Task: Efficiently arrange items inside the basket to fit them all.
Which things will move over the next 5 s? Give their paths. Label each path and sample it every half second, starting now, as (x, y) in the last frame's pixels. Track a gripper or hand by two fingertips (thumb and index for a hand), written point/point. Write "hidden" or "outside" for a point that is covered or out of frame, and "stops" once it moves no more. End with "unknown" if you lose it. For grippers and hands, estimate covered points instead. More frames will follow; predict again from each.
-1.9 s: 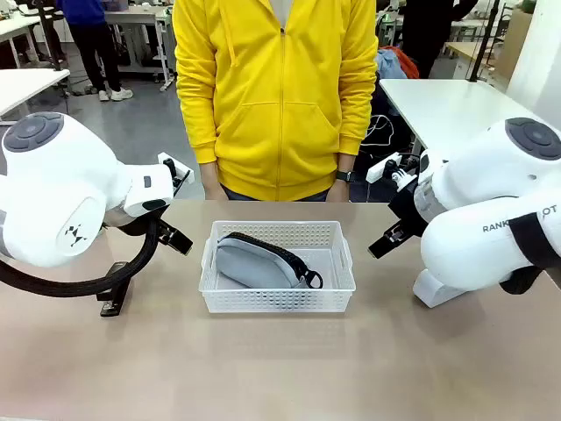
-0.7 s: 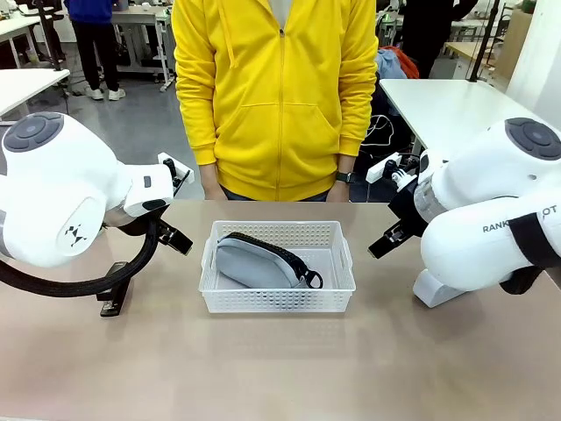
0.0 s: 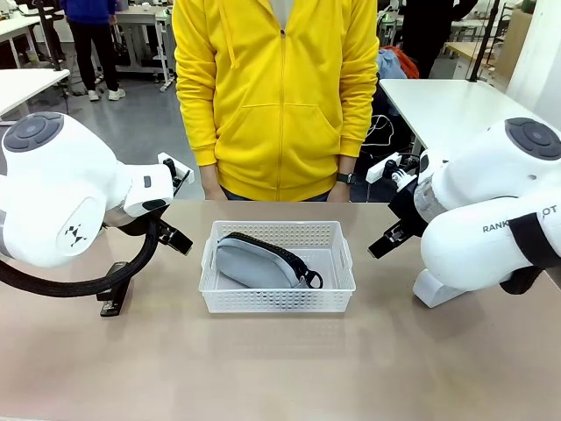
grey zippered pouch: (263, 262) (263, 262) (263, 262) (265, 260) (268, 259) (270, 257) (316, 252) (317, 260) stops
hand on the left: (227, 208)/(220, 219) (227, 208)/(220, 219) (227, 208)/(220, 219) (233, 212)/(227, 225) (240, 216)/(234, 230) (246, 220)/(241, 235) (313, 197)/(303, 217) (314, 218)/(305, 236) (234, 189)/(228, 195) (214, 201)/(208, 211) (201, 209)/(194, 221)
hand on the right: (324, 214)/(330, 225) (324, 214)/(330, 225) (324, 214)/(330, 225) (304, 220)/(314, 229) (284, 226)/(298, 232) (264, 232)/(281, 236) (311, 229)/(330, 239) (316, 246)/(333, 254) (318, 185)/(323, 192) (314, 200)/(319, 210) (312, 209)/(318, 222)
robot's left gripper: (186, 251)/(157, 232) (192, 263)/(163, 248) (111, 192)/(111, 209) outside outside outside stops
robot's right gripper: (401, 229)/(372, 250) (399, 233)/(369, 251) (457, 212)/(445, 190) outside outside outside outside outside (517, 229)/(477, 224) (502, 247)/(461, 256) (501, 248)/(460, 258)

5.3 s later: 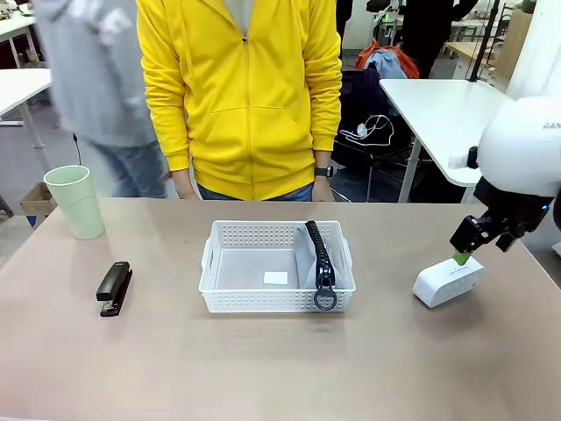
white power strip: (449, 280) (449, 280) (449, 280) (449, 280) (449, 280) (449, 280) (449, 280) (449, 280) (447, 279) (448, 276) (451, 267)
hand on the left: (199, 210)/(192, 222) (209, 209)/(202, 222) (222, 209)/(215, 221) (222, 209)/(215, 221) (224, 209)/(216, 221) (224, 209)/(216, 221) (224, 208)/(217, 221) (224, 208)/(217, 220) stops
hand on the right: (312, 210)/(318, 223) (319, 213)/(325, 224) (329, 214)/(335, 225) stops
robot's right gripper: (501, 249)/(460, 260) (484, 260)/(458, 276) (485, 249)/(497, 285) (444, 231)/(473, 268) (448, 230)/(478, 267) (438, 248)/(472, 282) (430, 267)/(462, 297) (431, 275)/(460, 303) (434, 279)/(453, 298) (435, 279)/(452, 296) (447, 270)/(464, 288)

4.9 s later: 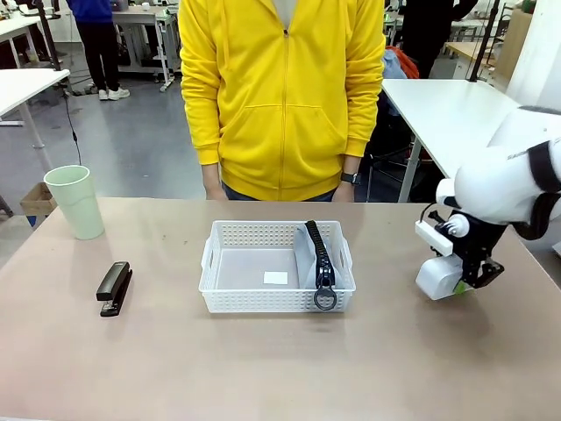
white power strip: (450, 273) (451, 250) (440, 253) (423, 250) (364, 245) (292, 243) (261, 253) (262, 258) (263, 262) (262, 265) (261, 267)
hand on the left: (228, 208)/(221, 219) (229, 208)/(222, 219) (231, 207)/(224, 218) (233, 205)/(226, 217) (236, 204)/(229, 215) (238, 203)/(232, 215) (239, 203)/(233, 215) (233, 205)/(227, 216) stops
robot's right gripper: (441, 273)/(458, 291) (439, 249)/(449, 267) (426, 253)/(433, 271) (423, 256)/(430, 273) (351, 245)/(351, 260) (282, 247)/(271, 263) (262, 244)/(250, 257) (266, 242)/(254, 256) (267, 261)/(254, 275) (271, 257)/(251, 278) (270, 254)/(248, 276)

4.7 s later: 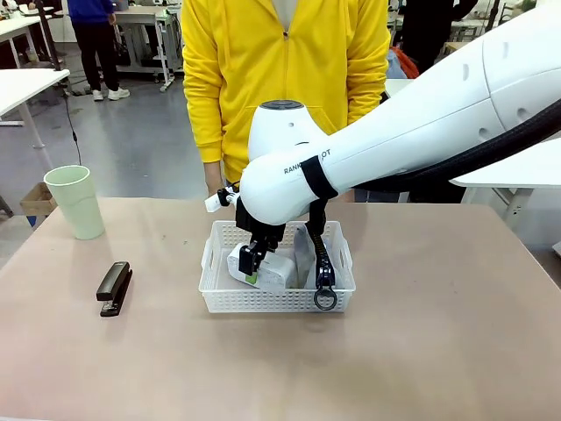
white power strip: (261, 267) (261, 267) (261, 267) (261, 267) (274, 265) (287, 263) stops
hand on the left: (230, 206)/(223, 218) (231, 206)/(224, 218) (233, 204)/(226, 216) (254, 175)/(257, 187) (263, 201)/(266, 216) (273, 226)/(274, 245) (255, 192)/(259, 209) (233, 188)/(234, 203) (208, 205)/(203, 217) (198, 211)/(191, 223) (200, 211)/(193, 222)
hand on the right: (332, 214)/(338, 225) (332, 213)/(338, 225) (324, 210)/(330, 222) (291, 170)/(286, 187) (278, 199)/(280, 224) (266, 228)/(274, 261) (267, 204)/(271, 232) (281, 199)/(284, 221) (302, 207)/(307, 222) (310, 212)/(316, 224) (310, 213)/(316, 225)
robot's left gripper: outside outside outside outside outside outside outside outside outside (13, 182)/(8, 216) (76, 246)/(34, 254)
robot's right gripper: (269, 258)/(251, 278) (271, 248)/(248, 270) (307, 213)/(279, 229) (415, 237)/(396, 234) (469, 242)/(463, 225) stops

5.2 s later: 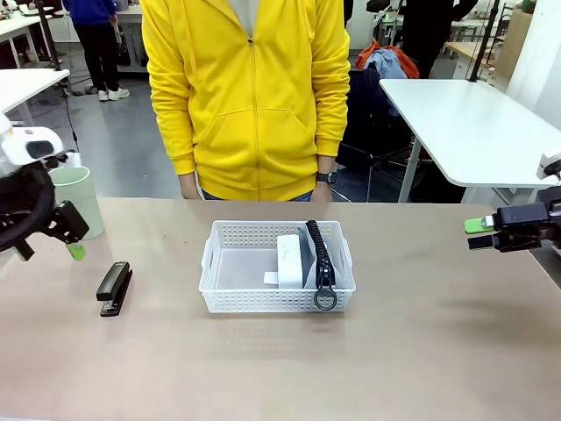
black stapler: (114, 288) (114, 288) (114, 288) (114, 288) (114, 288) (114, 288) (114, 288) (112, 288) (92, 272) (58, 244) (42, 230)
hand on the left: (202, 210)/(195, 222) (213, 210)/(206, 221) (223, 209)/(216, 220) (231, 208)/(224, 219) stops
hand on the right: (310, 213)/(316, 225) (317, 214)/(323, 226) (324, 216)/(330, 227) (332, 218)/(338, 228) stops
robot's left gripper: (79, 256)/(34, 256) (90, 254)/(44, 253) (104, 255)/(58, 260) (134, 264)/(88, 270) (134, 292)/(88, 294) (130, 297)/(83, 299) (118, 295)/(106, 295) (122, 292)/(106, 292) (108, 287)/(100, 288) (64, 254)/(64, 254) (57, 240)/(57, 240)

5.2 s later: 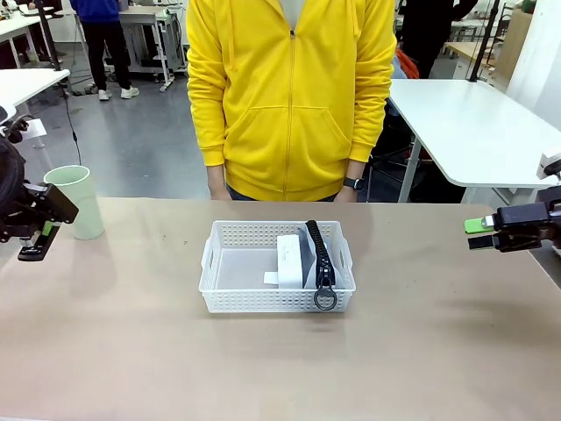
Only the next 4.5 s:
black stapler: (40, 228) (46, 229) (113, 237) (180, 245) (247, 253) (242, 264) (240, 266) stops
hand on the left: (231, 207)/(224, 218) (231, 207)/(224, 218) (231, 207)/(224, 218) (231, 207)/(224, 218) (231, 207)/(224, 218) (231, 207)/(224, 218) (231, 207)/(224, 218) (231, 207)/(224, 218) (242, 196)/(238, 206) (252, 184)/(251, 194)
hand on the right: (331, 218)/(337, 228) (331, 218)/(337, 228) (331, 217)/(337, 228) (331, 217)/(337, 227) (330, 217)/(337, 227) (330, 217)/(337, 227) (331, 217)/(337, 227) (331, 217)/(337, 227) (318, 200)/(323, 210) (305, 183)/(308, 192)
robot's left gripper: (58, 240)/(58, 240) (67, 240)/(67, 240) (187, 241)/(187, 241) (246, 250)/(246, 250) (250, 268)/(250, 268) (247, 281)/(241, 277) (254, 284)/(236, 271) (258, 278)/(237, 266) (260, 266)/(237, 254) (225, 222)/(203, 217)

